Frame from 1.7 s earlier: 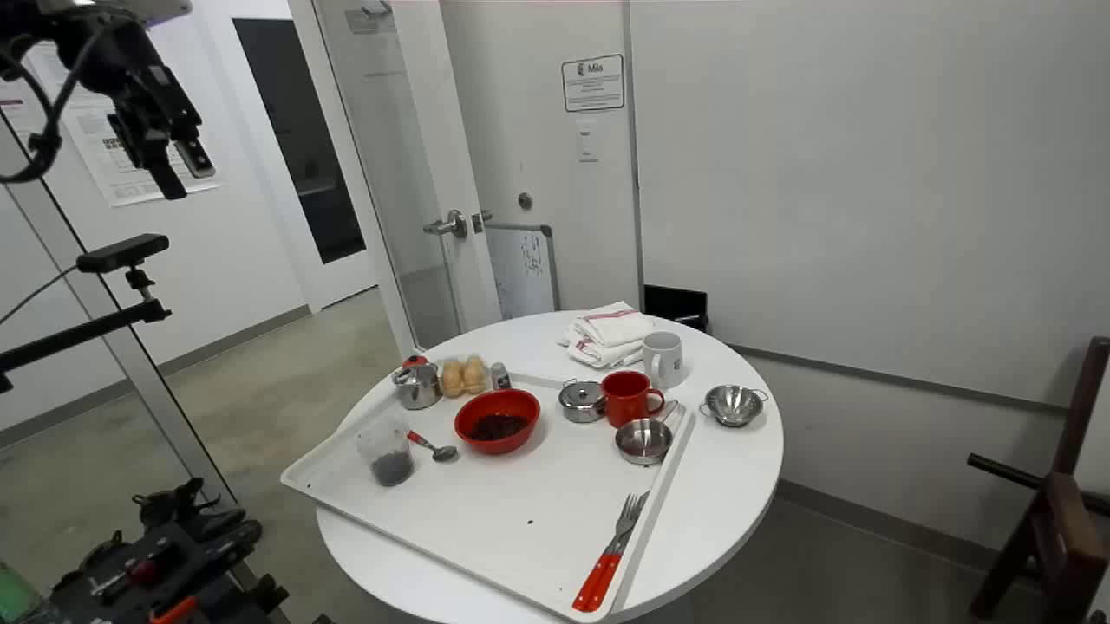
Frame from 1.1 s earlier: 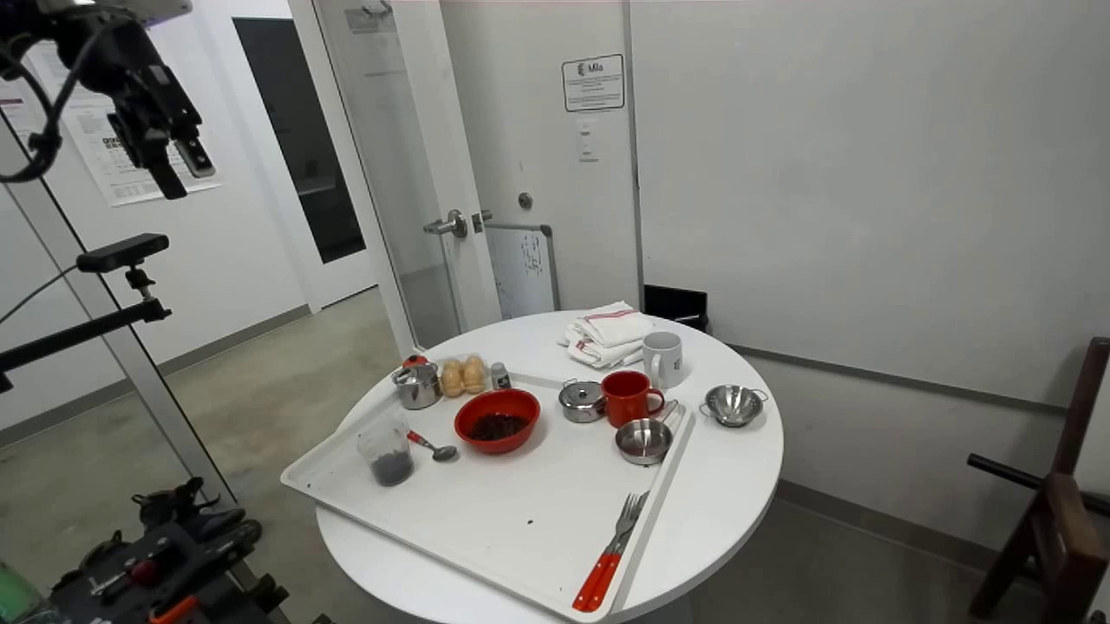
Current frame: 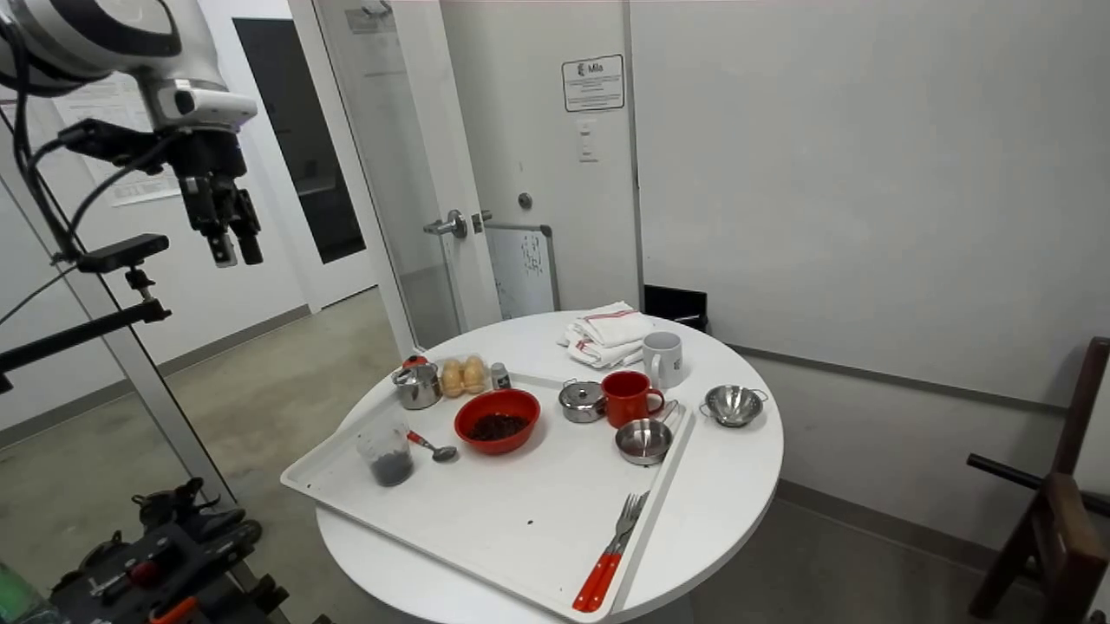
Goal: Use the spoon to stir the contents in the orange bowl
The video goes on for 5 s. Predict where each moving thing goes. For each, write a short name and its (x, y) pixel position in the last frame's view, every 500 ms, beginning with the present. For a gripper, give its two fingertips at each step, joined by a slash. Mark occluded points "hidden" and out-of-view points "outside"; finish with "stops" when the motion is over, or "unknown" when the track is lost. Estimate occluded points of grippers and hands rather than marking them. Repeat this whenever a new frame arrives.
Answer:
gripper: (231, 267)/(257, 265) (269, 293)/(302, 286) (250, 300)/(298, 295) (230, 325)/(281, 316) (242, 354)/(296, 345) (250, 359)/(305, 353) (280, 356)/(329, 339) (303, 372)/(346, 346) (320, 375)/(361, 348) stops

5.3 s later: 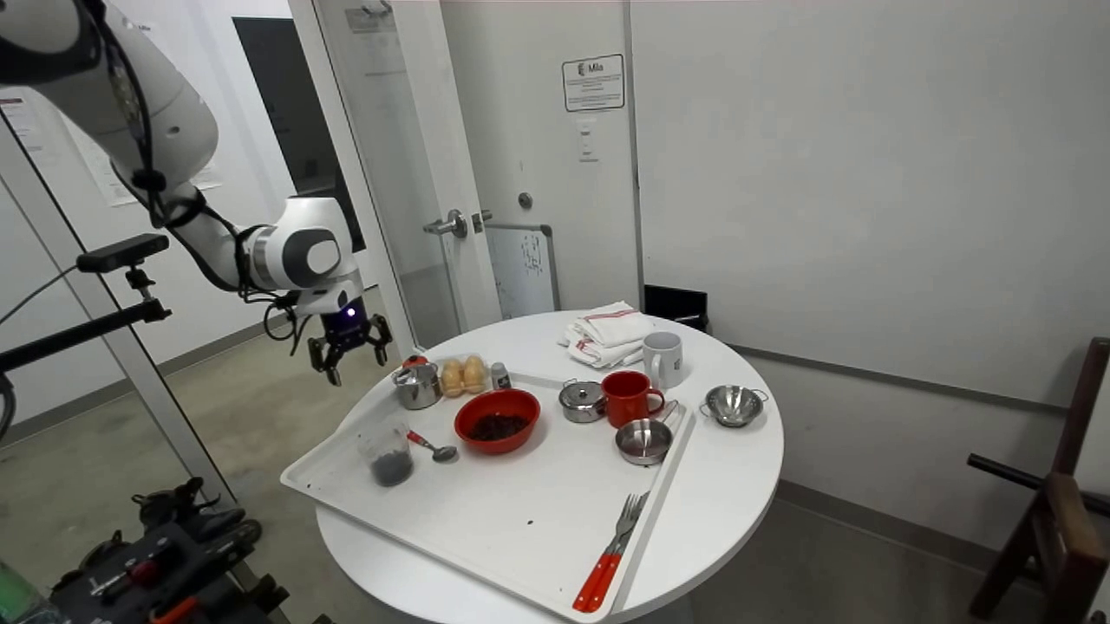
red-handled metal spoon: (430, 445) (430, 445) (430, 445) (430, 446) (428, 448) (425, 441) (421, 427) (418, 417) (415, 396) (419, 383) (429, 381)
gripper: (339, 384)/(379, 365) (348, 416)/(390, 400) (358, 436)/(398, 418) (376, 438)/(407, 421) (392, 431)/(401, 426) (391, 428)/(399, 424) (388, 411)/(395, 406) (383, 405)/(391, 400) (381, 386)/(388, 381) (382, 368)/(389, 363) (392, 363)/(399, 359)

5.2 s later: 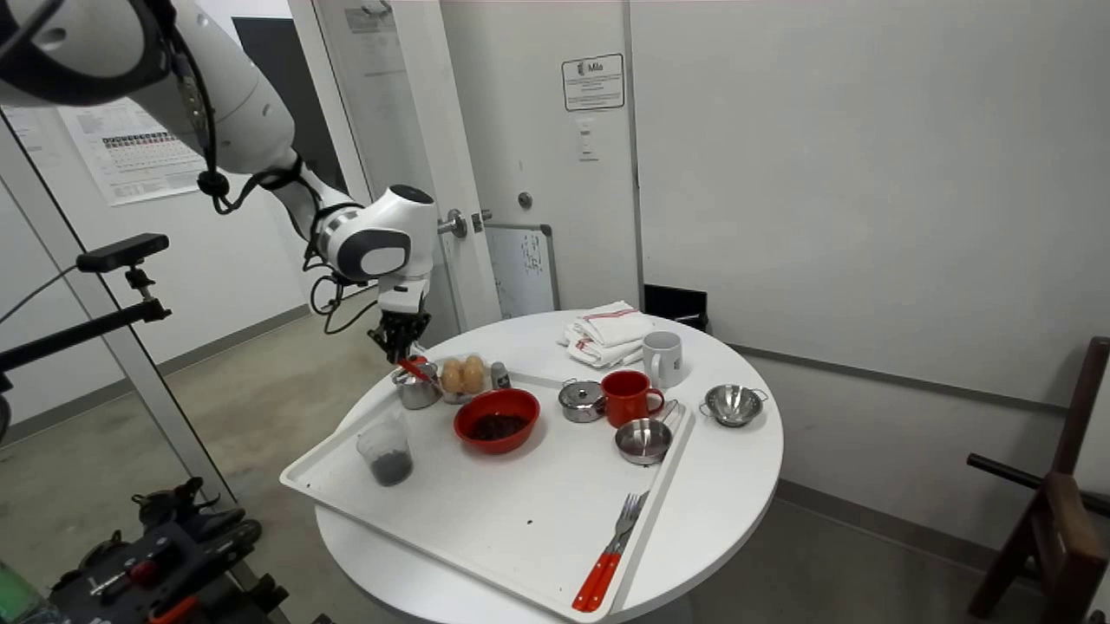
red-handled metal spoon: (432, 381) (443, 392) (446, 387) (451, 372) (454, 370) (456, 368) (455, 362) (454, 367) (455, 376) (462, 391) (472, 404)
gripper: (393, 364)/(401, 360) (401, 369)/(409, 366) (403, 365)/(410, 361) (403, 345)/(410, 341) (403, 348)/(410, 343) (412, 342)/(419, 338) (418, 318)/(426, 316) (427, 320)/(435, 318) (420, 322)/(428, 319) (431, 334)/(438, 331) (444, 346)/(451, 343)

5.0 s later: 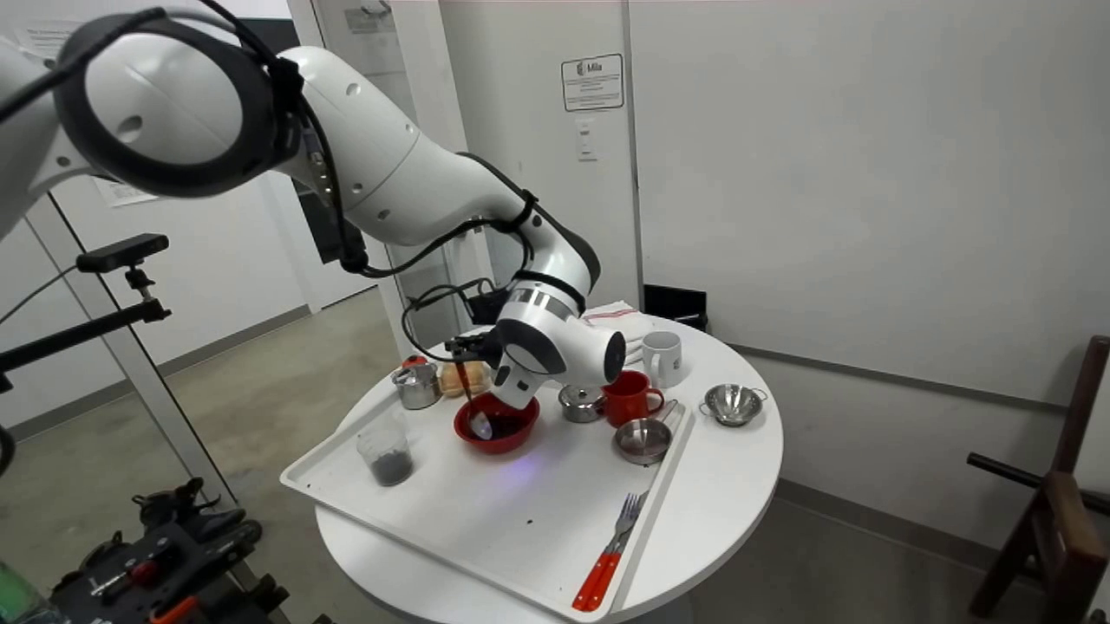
red-handled metal spoon: (472, 404) (486, 405) (496, 382) (484, 375) (476, 390) (477, 403) (492, 410) (494, 413) (477, 411) (463, 405) (468, 405)
gripper: (444, 346)/(451, 343) (460, 350)/(468, 347) (467, 330)/(474, 327) (452, 322)/(459, 319) (440, 328)/(447, 325) (456, 342)/(463, 340) (474, 347)/(482, 345) (485, 351)/(493, 348) (455, 351)/(462, 349) (424, 348)/(431, 346) (454, 345)/(462, 343)

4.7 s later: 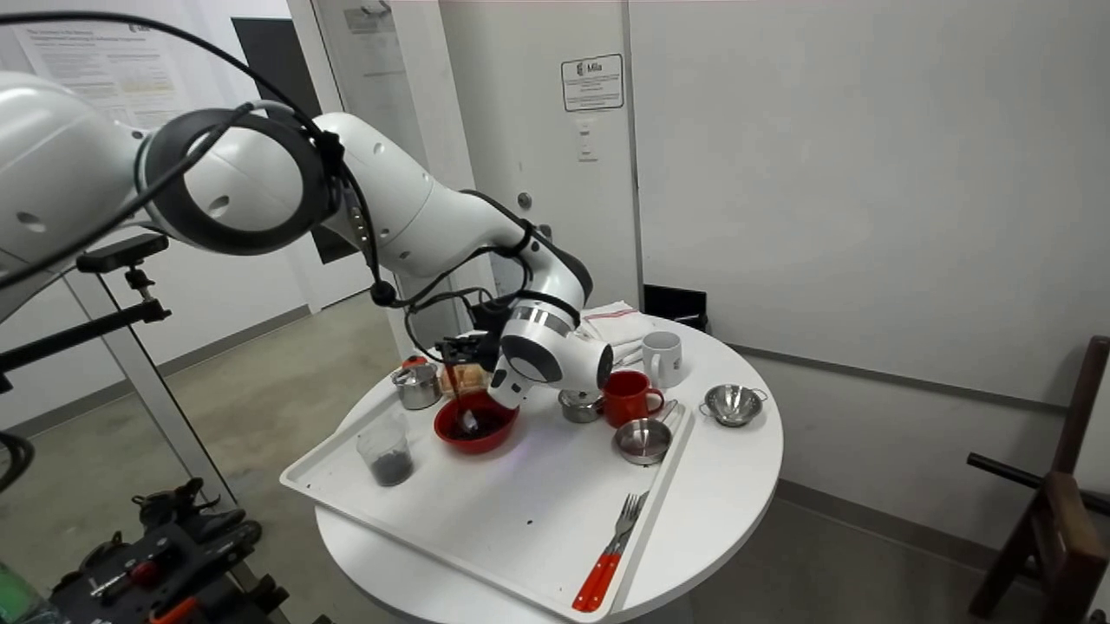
gripper: (433, 346)/(440, 343) (469, 346)/(477, 343) (464, 351)/(472, 348) (419, 352)/(426, 350) (420, 344)/(427, 342) (453, 340)/(461, 338) (461, 346)/(468, 344) (434, 343)/(441, 340) (417, 339)/(424, 337) (446, 344)/(453, 342) (470, 347)/(477, 345)

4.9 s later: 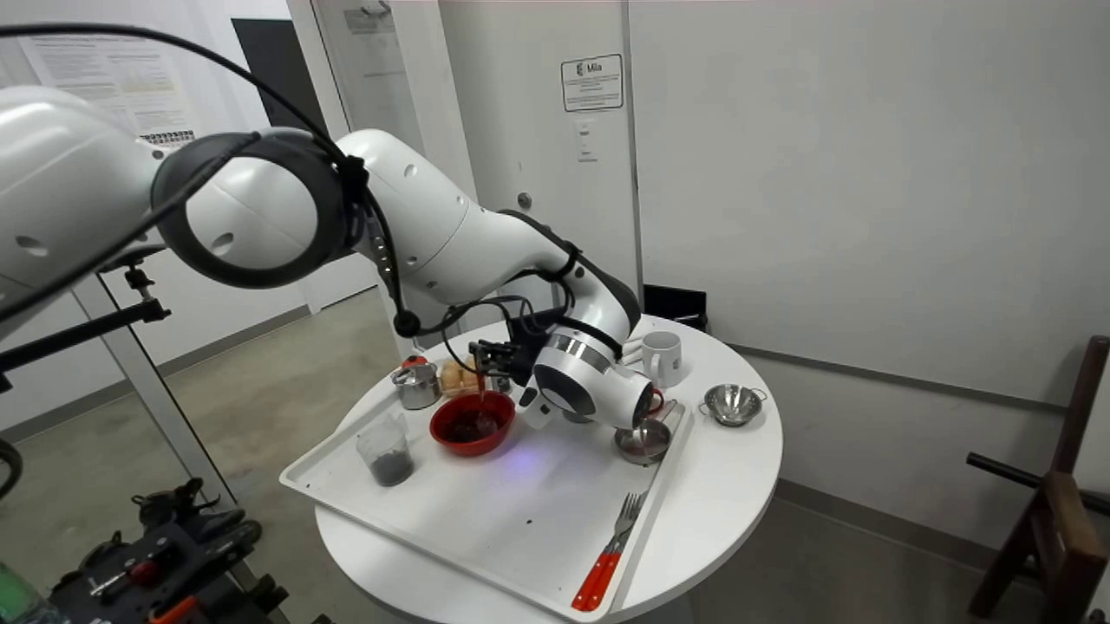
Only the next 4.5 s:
red-handled metal spoon: (482, 407) (485, 406) (464, 401) (456, 400) (479, 403) (481, 388) (467, 382) (469, 405) (485, 449) (511, 475)
gripper: (468, 348)/(475, 346) (475, 346)/(483, 344) (440, 343)/(446, 341) (431, 344)/(438, 342) (461, 346)/(468, 344) (457, 328)/(464, 326) (432, 320)/(439, 318) (426, 350)/(434, 348) (425, 408)/(433, 405) (445, 465)/(451, 461)

